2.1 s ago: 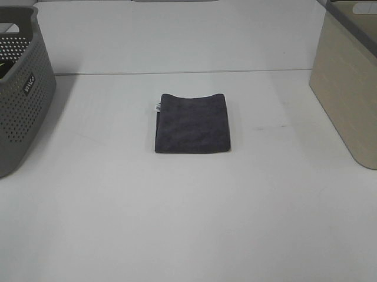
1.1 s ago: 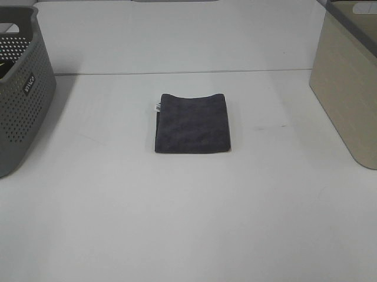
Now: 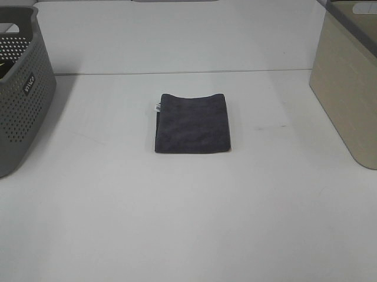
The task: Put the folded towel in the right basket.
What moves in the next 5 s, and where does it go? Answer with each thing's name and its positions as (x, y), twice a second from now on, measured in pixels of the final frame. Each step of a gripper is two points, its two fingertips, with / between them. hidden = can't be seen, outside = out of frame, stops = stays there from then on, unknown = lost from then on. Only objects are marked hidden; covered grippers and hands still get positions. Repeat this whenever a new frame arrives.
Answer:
black robot gripper: outside outside outside outside outside outside outside (223, 71)/(259, 73) (212, 98)/(243, 104) (213, 113)/(239, 122) (208, 119)/(224, 125)

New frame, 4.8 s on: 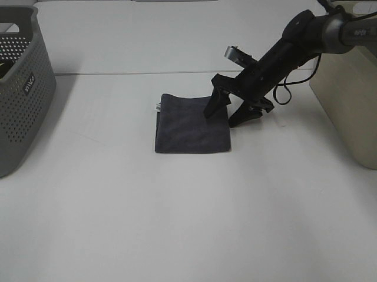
folded dark grey towel: (193, 124) (195, 120) (236, 68) (258, 40) hidden hidden hidden hidden hidden hidden hidden
black robot gripper: (207, 117)/(231, 126) (213, 118)/(217, 118) (246, 50)/(250, 51) (265, 15)/(268, 15) outside outside outside outside outside outside outside

